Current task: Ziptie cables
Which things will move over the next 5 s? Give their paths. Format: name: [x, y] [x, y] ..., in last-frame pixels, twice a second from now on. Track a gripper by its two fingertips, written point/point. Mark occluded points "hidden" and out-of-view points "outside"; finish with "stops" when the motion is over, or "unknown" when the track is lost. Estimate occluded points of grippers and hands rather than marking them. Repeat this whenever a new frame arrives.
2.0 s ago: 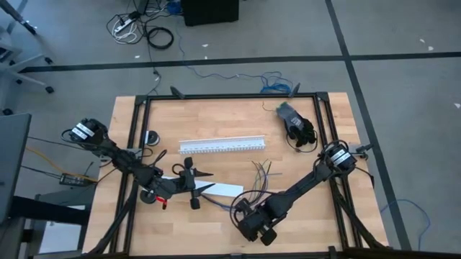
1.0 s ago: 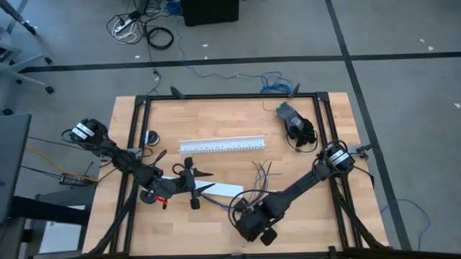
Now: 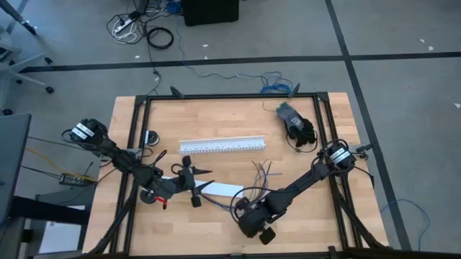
robot's left gripper: [213, 172]/[215, 180] [213, 172]/[215, 180] [213, 173]/[215, 181] [213, 173]/[215, 181] [213, 174]/[215, 182] [221, 191]/[221, 198] [250, 213]/[252, 221] [249, 211]/[254, 218] [247, 218]/[252, 224] stops
robot's right gripper: [249, 227]/[247, 225] [243, 225]/[243, 225] [244, 221]/[244, 220] [269, 181]/[269, 180] [281, 167]/[281, 167] [273, 177]/[273, 176] [272, 174]/[272, 173] [274, 182]/[274, 181] stops

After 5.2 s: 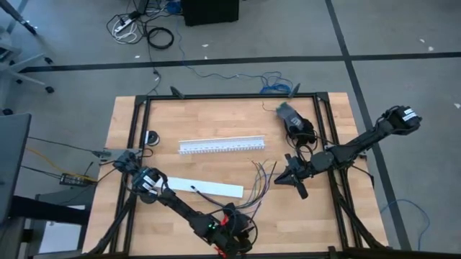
robot's left gripper: [250, 219]/[254, 226] [249, 217]/[251, 224] [249, 220]/[250, 220] [253, 214]/[253, 214] [258, 221]/[258, 221] [265, 220]/[265, 220] [264, 226]/[266, 229] [268, 221]/[271, 227] [280, 219]/[283, 226] [260, 209]/[264, 214] [250, 213]/[253, 217]
robot's right gripper: [274, 183]/[274, 182] [275, 184]/[274, 183] [275, 184]/[274, 183] [276, 187]/[275, 186] [276, 188]/[276, 187] [279, 192]/[278, 191] stops

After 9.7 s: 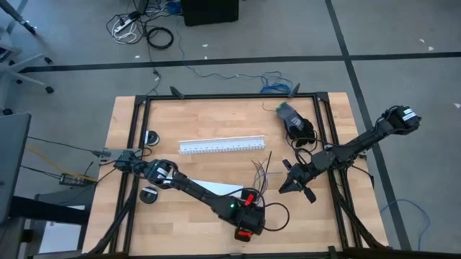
black zip tie: [262, 183] [262, 183] [262, 183] [262, 183] [262, 182] [259, 187] [255, 191] stops
robot's left gripper: [254, 211]/[253, 217] [254, 213]/[253, 217] [254, 213]/[254, 216] [254, 213]/[254, 214] [254, 214]/[254, 214] [246, 216]/[246, 216] [239, 219]/[239, 219] [243, 208]/[243, 208] [236, 213]/[240, 217] [230, 216]/[233, 220] [222, 230]/[226, 233]
robot's right gripper: [279, 193]/[279, 192] [279, 193]/[279, 192] [279, 193]/[279, 192] [279, 193]/[279, 192] [279, 193]/[279, 192] [279, 193]/[279, 192] [279, 193]/[279, 192] [279, 193]/[279, 192] [279, 193]/[279, 192] [272, 198]/[271, 197] [251, 213]/[251, 213]

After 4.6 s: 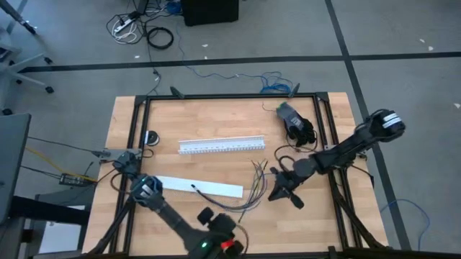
robot's left gripper: [228, 219]/[232, 223] [222, 226]/[225, 229] [225, 218]/[226, 220] [235, 217]/[236, 217] [238, 218]/[238, 218] [239, 216]/[239, 216] [239, 216]/[239, 216] [239, 216]/[239, 216] [242, 215]/[242, 215] [241, 212]/[241, 212] [235, 201]/[235, 201]
robot's right gripper: [269, 202]/[268, 201] [248, 214]/[248, 214] [244, 216]/[244, 216] [246, 218]/[246, 218] stops

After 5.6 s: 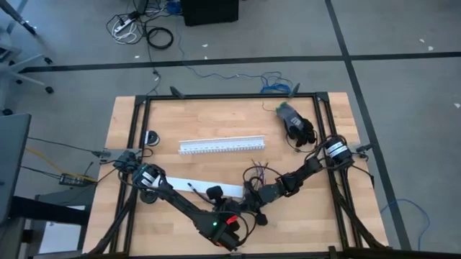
bundle of colored wires: [241, 199] [238, 191] stops
black zip tie: [251, 191] [249, 182] stops
robot's left gripper: [231, 197]/[231, 197] [224, 196]/[224, 196] [219, 199]/[219, 199] [233, 220]/[233, 220] [224, 202]/[224, 202] [204, 165]/[204, 165] [189, 158]/[189, 158] [212, 165]/[212, 165] [217, 181]/[217, 181] [218, 192]/[218, 192] [205, 192]/[205, 192]
robot's right gripper: [239, 211]/[239, 211] [234, 195]/[234, 195] [240, 192]/[240, 192] [277, 183]/[277, 183] [296, 182]/[296, 182] [306, 168]/[306, 168] [306, 166]/[306, 166] [295, 162]/[295, 162] [279, 159]/[279, 159] [256, 167]/[257, 166] [233, 187]/[233, 187]

